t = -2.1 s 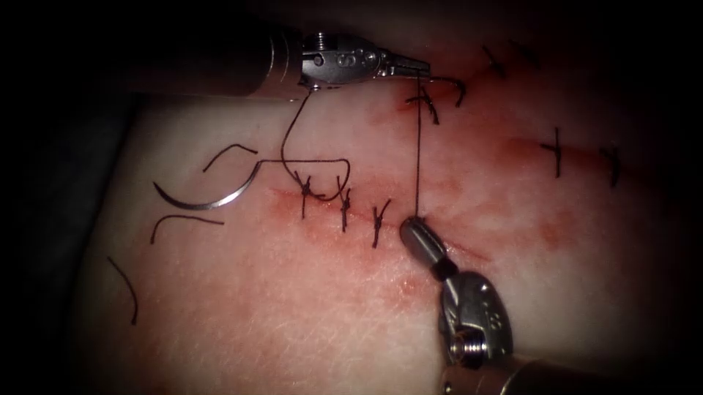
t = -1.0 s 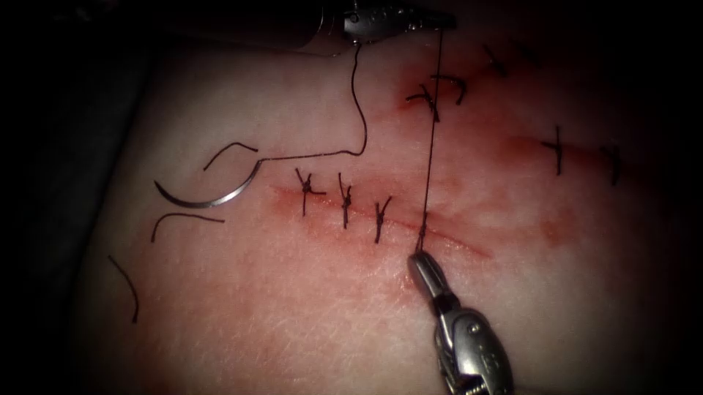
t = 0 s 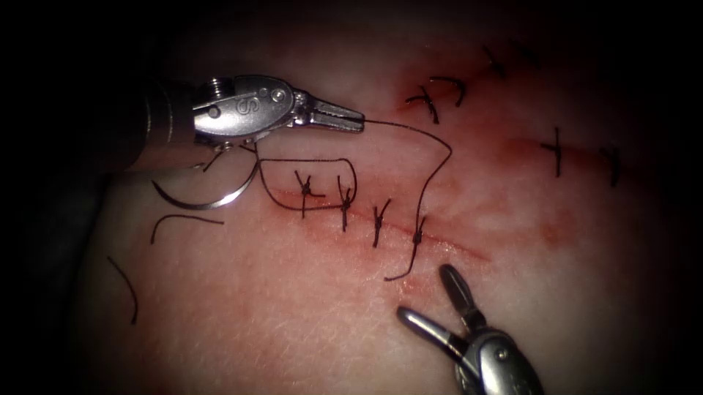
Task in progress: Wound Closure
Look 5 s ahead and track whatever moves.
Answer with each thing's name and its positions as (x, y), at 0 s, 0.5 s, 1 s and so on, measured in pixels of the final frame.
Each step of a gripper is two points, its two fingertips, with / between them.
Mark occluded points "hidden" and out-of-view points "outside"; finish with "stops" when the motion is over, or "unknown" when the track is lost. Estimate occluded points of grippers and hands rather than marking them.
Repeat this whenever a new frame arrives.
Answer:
long black suture thread: (349, 178) (342, 184) (332, 188) (322, 193) (315, 199) (308, 217) (308, 256) (312, 275) (317, 275) stops
left gripper: (365, 116)/(362, 128) (339, 165)/(338, 178) (335, 181)/(334, 196) (341, 202)/(340, 218) (346, 219)/(345, 235) (342, 251)/(341, 268) outside (185, 341)/(187, 394) (113, 282)/(109, 381) (219, 248)/(228, 358) (343, 251)/(362, 332)
right gripper: (400, 312)/(446, 266) (426, 273)/(464, 225) (399, 244)/(436, 194) (371, 231)/(407, 181) (355, 223)/(388, 171) (360, 206)/(377, 178) (426, 228)/(443, 188) (470, 244)/(498, 186) (467, 236)/(500, 179) (462, 236)/(497, 178) (456, 243)/(489, 185)

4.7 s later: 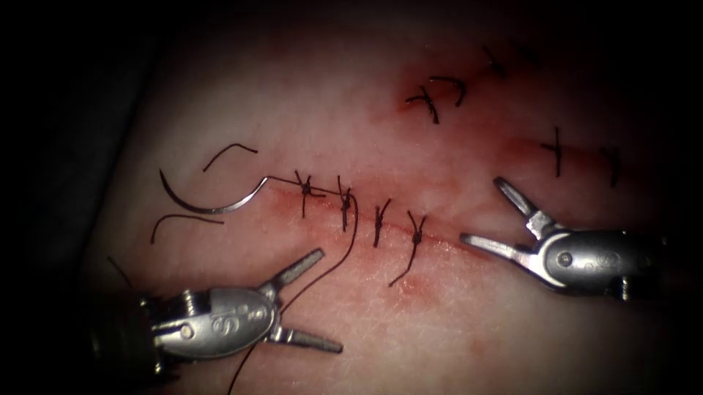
short black suture tail: (404, 273) (404, 273) (402, 272) (398, 268) (395, 266) (399, 275) (403, 283) (355, 285) (263, 281) (235, 279) (232, 278)
left gripper: (322, 252)/(342, 349) (357, 250)/(376, 321) (381, 251)/(397, 299) (390, 257)/(397, 284) (398, 264)/(399, 274) (404, 272)/(405, 282) (407, 282)/(408, 291) (355, 290)/(357, 300) (259, 276)/(262, 303) (226, 241)/(231, 290) (218, 218)/(222, 262)
right gripper: (461, 237)/(497, 179) (452, 247)/(483, 188) (437, 256)/(465, 198) (416, 264)/(440, 209) (394, 270)/(414, 216) (372, 262)/(387, 210) (359, 246)/(368, 211) (377, 247)/(387, 220) (404, 280)/(420, 228) (407, 284)/(421, 232) (407, 286)/(421, 235)

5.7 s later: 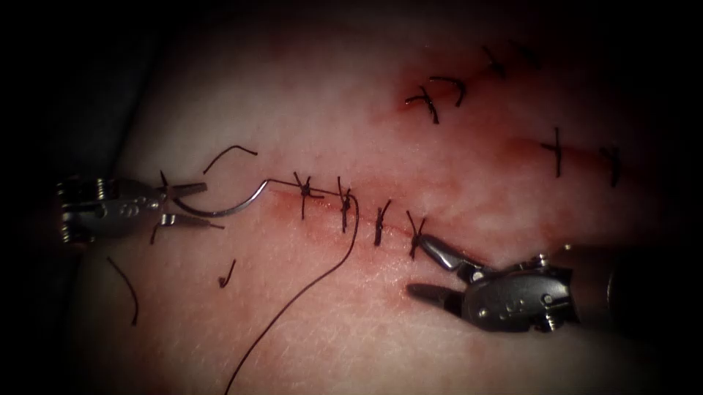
curved suture needle: (214, 208) (214, 209) (214, 201) (222, 187) (235, 173) (316, 196) (350, 210) (356, 218) (360, 224) (411, 224) (420, 233)
long black suture thread: (317, 278) (317, 278) (321, 264) (351, 236) (398, 204) (473, 215) (505, 225) (515, 227) (518, 233) (537, 241) (530, 245)
left gripper: (205, 187)/(210, 224) (210, 192)/(211, 221) (213, 196)/(213, 215) (224, 188)/(226, 202) (241, 173)/(246, 191) (323, 192)/(330, 209) (356, 207)/(366, 224) (365, 215)/(376, 231) (370, 222)/(380, 237) (356, 203)/(369, 251) (386, 190)/(381, 260)
right gripper: (408, 289)/(420, 238) (407, 289)/(419, 237) (406, 291)/(419, 240) (400, 291)/(426, 234) (390, 287)/(437, 223) (379, 260)/(446, 206) (364, 208)/(429, 167) (361, 184)/(413, 158) (371, 178)/(393, 168) (417, 181)/(434, 166) (414, 202)/(424, 180)

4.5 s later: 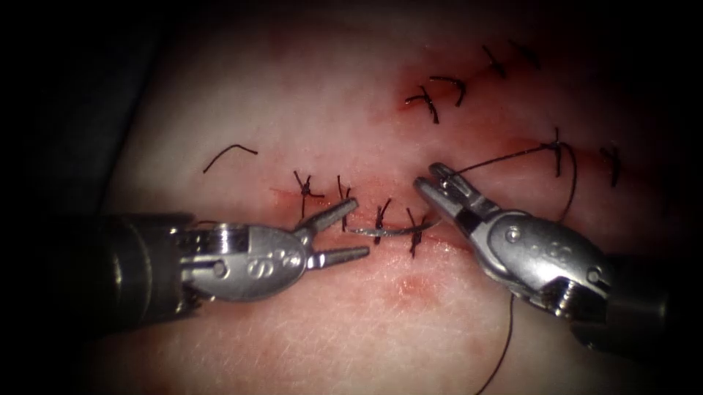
curved suture needle: (411, 224) (420, 233) (415, 237) (407, 230) (400, 223) (393, 212) (399, 218) (403, 224) (416, 228) (464, 224) (485, 211)
long black suture thread: (537, 241) (530, 245) (522, 247) (521, 249) (520, 250) (521, 241) (514, 239) (515, 231) (519, 226) (535, 229) (538, 238)
left gripper: (356, 203)/(369, 251) (386, 190)/(381, 260) (415, 185)/(391, 276) (417, 211)/(400, 264) (418, 237)/(409, 251) (422, 219)/(414, 230) (421, 234)/(415, 241) (418, 220)/(419, 254) (413, 209)/(420, 273) (401, 211)/(405, 315) (430, 262)/(430, 316)
right gripper: (417, 181)/(434, 166) (414, 202)/(424, 180) (404, 216)/(412, 192) (404, 210)/(414, 184) (404, 204)/(416, 177) (359, 197)/(440, 155) (394, 199)/(453, 147) (402, 189)/(439, 157) (417, 183)/(435, 166) (458, 186)/(473, 168) (475, 182)/(486, 164)

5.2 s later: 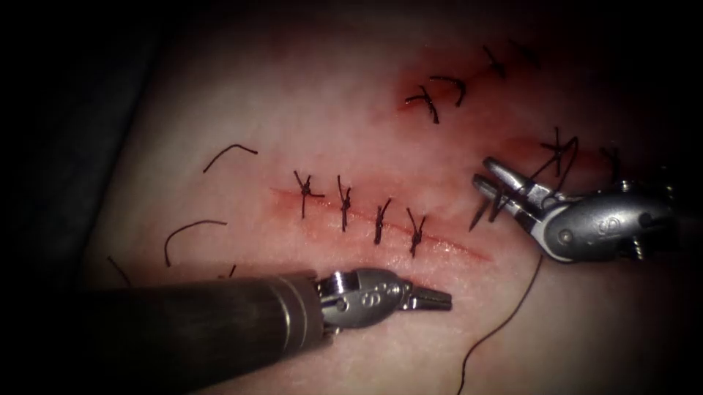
curved suture needle: (485, 204) (477, 201) (471, 202) (474, 206) (476, 215) (467, 238) (458, 260) (447, 272) (441, 272) (434, 275) (456, 271)
long black suture thread: (536, 244) (527, 248) (520, 255) (522, 259) (524, 263) (513, 279) (502, 294) (488, 301) (481, 300) (474, 302) (497, 296)
left gripper: (451, 296)/(450, 306) (454, 289)/(453, 299) (452, 285)/(452, 298) (447, 285)/(449, 302) (444, 286)/(445, 304) (433, 288)/(434, 309) (422, 290)/(424, 315) (417, 291)/(419, 317) (416, 291)/(418, 318) (414, 289)/(416, 317) (423, 277)/(425, 303)
right gripper: (475, 178)/(485, 160) (464, 176)/(475, 160) (457, 179)/(468, 163) (461, 183)/(472, 168) (463, 191)/(475, 176) (455, 213)/(465, 200) (446, 236)/(455, 223) (434, 248)/(443, 237) (428, 249)/(439, 237) (422, 255)/(432, 241) (441, 252)/(451, 238)

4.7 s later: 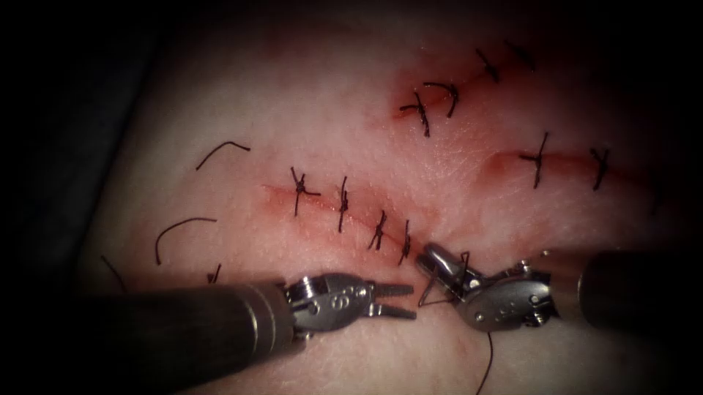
curved suture needle: (429, 279) (473, 266) (467, 239) (461, 228) (459, 216) (462, 202) (464, 200) (466, 200) (468, 201) (467, 209) (456, 228)
long black suture thread: (469, 304) (516, 291) (507, 280) (496, 242) (489, 217) (489, 210) (490, 206) (493, 202) (495, 200) (498, 204) (490, 208)
short black suture tail: (215, 278) hidden (224, 284) (225, 287) (227, 289) (233, 289) (234, 289) (235, 289) (236, 290) (236, 293) (231, 294)
left gripper: (413, 289)/(415, 316) (429, 269)/(432, 294) (438, 281)/(442, 304) (434, 286)/(437, 311) (434, 289)/(437, 317) (438, 290)/(444, 321) (440, 291)/(445, 323) stops
right gripper: (418, 259)/(427, 246) (456, 247)/(467, 233) (446, 232)/(457, 215) (438, 220)/(447, 202) (434, 207)/(443, 190) (438, 194)/(448, 178) (440, 188)/(452, 174) (443, 185)/(456, 172) (446, 183)/(460, 171) (446, 190)/(458, 181) (432, 210)/(444, 202)

